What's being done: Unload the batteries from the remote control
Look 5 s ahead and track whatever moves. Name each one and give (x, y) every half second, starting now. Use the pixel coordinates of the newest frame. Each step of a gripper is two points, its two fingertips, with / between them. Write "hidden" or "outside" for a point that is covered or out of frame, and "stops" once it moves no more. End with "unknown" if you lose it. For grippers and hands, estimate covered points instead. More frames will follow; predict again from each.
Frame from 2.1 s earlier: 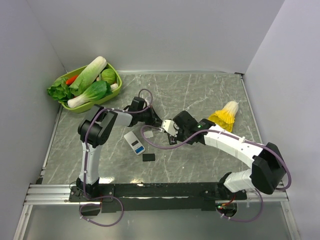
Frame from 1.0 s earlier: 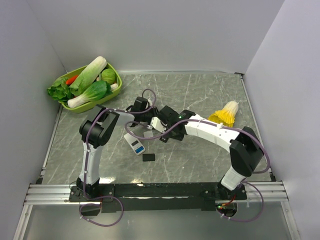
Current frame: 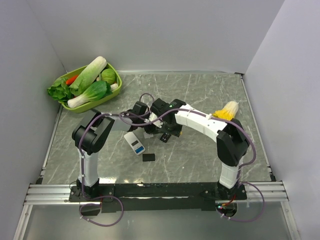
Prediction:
black remote control: (170, 131) (170, 131) (171, 132) (171, 132) (171, 132) (168, 130) (161, 123) (161, 123) (162, 124) (167, 127) (170, 126)
yellow-handled screwdriver: (174, 131) (176, 131) (177, 132) (180, 134) (183, 137) (182, 136) (176, 132) (178, 132) (176, 137) (178, 141) (185, 139)
robot's left gripper: (163, 132)/(163, 132) (164, 133)/(164, 133) (168, 140)/(168, 140) (169, 140)/(169, 140) (169, 140)/(169, 140) (167, 136)/(168, 136) (157, 127)/(161, 124) (152, 106)/(157, 103) (152, 111)/(157, 109) (153, 121)/(156, 120) (161, 134)/(163, 133)
robot's right gripper: (178, 136)/(179, 134) (178, 136)/(179, 134) (181, 138)/(182, 136) (184, 139)/(185, 137) (188, 145)/(189, 143) (184, 141)/(185, 139) (177, 135)/(178, 134) (180, 136)/(182, 135) (176, 142)/(178, 142) (178, 147)/(180, 147) (188, 147)/(191, 146)

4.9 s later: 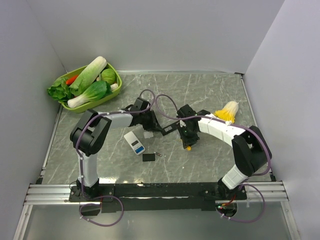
black remote control: (173, 127) (166, 124) (166, 124) (166, 124) (168, 125) (169, 125) (169, 125) (170, 128) (172, 133) (175, 138) (175, 138)
yellow-handled screwdriver: (183, 141) (187, 134) (179, 125) (178, 133) (180, 137) (179, 131) (178, 125) (178, 128) (182, 130) (189, 129) (190, 128)
robot's left gripper: (160, 130)/(162, 129) (162, 131)/(164, 131) (151, 115)/(152, 114) (159, 121)/(160, 120) (165, 128)/(166, 128) (164, 130)/(164, 130) (155, 116)/(155, 116) (160, 116)/(160, 116) (166, 123)/(166, 123) (171, 125)/(171, 125) (162, 123)/(163, 123)
robot's right gripper: (185, 147)/(187, 147) (189, 141)/(191, 141) (179, 132)/(181, 131) (179, 138)/(181, 137) (181, 143)/(183, 142) (181, 138)/(183, 138) (179, 129)/(181, 128) (177, 132)/(179, 131) (182, 141)/(184, 140) (191, 135)/(193, 134) (193, 132)/(194, 131)

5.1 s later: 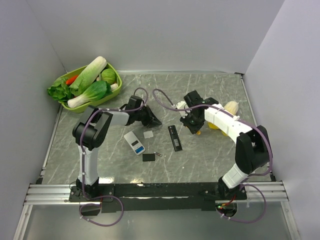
yellow-handled screwdriver: (190, 128) (188, 129) (186, 129) (185, 131) (185, 132) (185, 133) (185, 133) (184, 132) (185, 128) (187, 119) (189, 110)
robot's left gripper: (161, 124)/(161, 123) (163, 127)/(163, 127) (165, 127)/(165, 127) (167, 129)/(167, 129) (168, 129)/(168, 129) (168, 129)/(168, 129) (168, 129)/(168, 129) (168, 128)/(168, 128) (168, 128)/(168, 128) (168, 128)/(168, 128) (163, 121)/(164, 120)
robot's right gripper: (193, 133)/(194, 131) (193, 133)/(194, 131) (191, 133)/(191, 131) (190, 135)/(191, 133) (189, 137)/(190, 134) (189, 138)/(190, 136) (188, 138)/(189, 135) (187, 137)/(189, 135) (188, 135)/(189, 133) (187, 127)/(188, 125) (191, 107)/(193, 106)

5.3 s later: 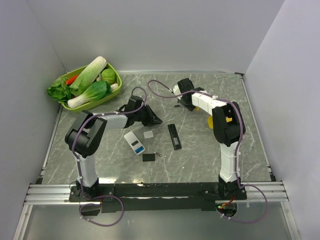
yellow-handled screwdriver: (190, 104) hidden hidden hidden hidden hidden (155, 128) (154, 129) (155, 129) (156, 128) (158, 128)
small battery: (177, 106) hidden hidden hidden hidden hidden hidden hidden hidden (173, 101) (173, 101)
robot's left gripper: (161, 123)/(162, 121) (159, 123)/(160, 123) (159, 121)/(160, 121) (157, 121)/(158, 120) (140, 120)/(144, 116) (135, 122)/(141, 117) (144, 124)/(148, 121) (145, 124)/(149, 121) (147, 123)/(151, 121) (152, 125)/(155, 122) (156, 122)/(156, 122)
robot's right gripper: (193, 108)/(195, 106) (192, 103)/(193, 101) (190, 103)/(191, 101) (189, 103)/(189, 101) (188, 102)/(189, 100) (163, 127)/(165, 125) (155, 136)/(156, 134) (156, 135)/(157, 133) (158, 131)/(159, 130) (156, 135)/(158, 134) (159, 134)/(162, 131)

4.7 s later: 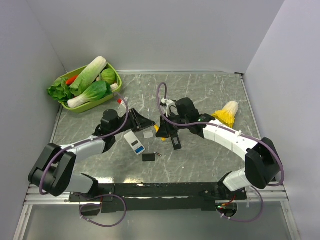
yellow-handled screwdriver: (157, 128) (158, 127) (157, 125) (156, 125) (157, 127) (161, 135) (159, 141) (157, 148) (153, 154) (149, 159) (153, 152)
robot's left gripper: (153, 123)/(154, 122) (155, 123)/(155, 123) (153, 121)/(153, 120) (153, 119)/(153, 119) (147, 129)/(151, 121) (118, 133)/(125, 123) (118, 137)/(121, 133) (114, 137)/(121, 130) (122, 124)/(129, 118) (125, 125)/(132, 119) (120, 128)/(128, 122)
robot's right gripper: (156, 135)/(158, 134) (159, 133)/(163, 129) (158, 130)/(163, 125) (158, 131)/(162, 127) (162, 131)/(162, 131) (166, 140)/(167, 139) (165, 149)/(166, 147) (163, 149)/(164, 148) (158, 156)/(159, 154) (154, 162)/(154, 160) (157, 155)/(158, 154)

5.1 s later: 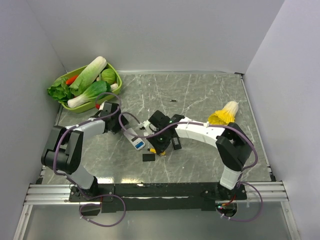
yellow-handled screwdriver: (154, 151) (159, 142) (161, 136) (161, 136) (161, 136) (160, 134) (159, 131) (157, 128) (154, 129) (155, 133) (154, 127)
robot's left gripper: (121, 129)/(128, 123) (122, 133)/(129, 127) (124, 127)/(129, 122) (131, 129)/(136, 125) (133, 130)/(137, 127) (139, 131)/(143, 129) (143, 132)/(146, 129) (142, 127)/(147, 123) (145, 123)/(147, 121) (148, 122)/(148, 122) (146, 120)/(146, 120)
robot's right gripper: (158, 153)/(159, 151) (164, 145)/(166, 144) (166, 137)/(167, 136) (163, 133)/(165, 132) (166, 139)/(167, 137) (165, 138)/(166, 136) (163, 134)/(165, 132) (162, 133)/(164, 132) (158, 132)/(159, 130) (156, 131)/(162, 124) (158, 131)/(163, 119)

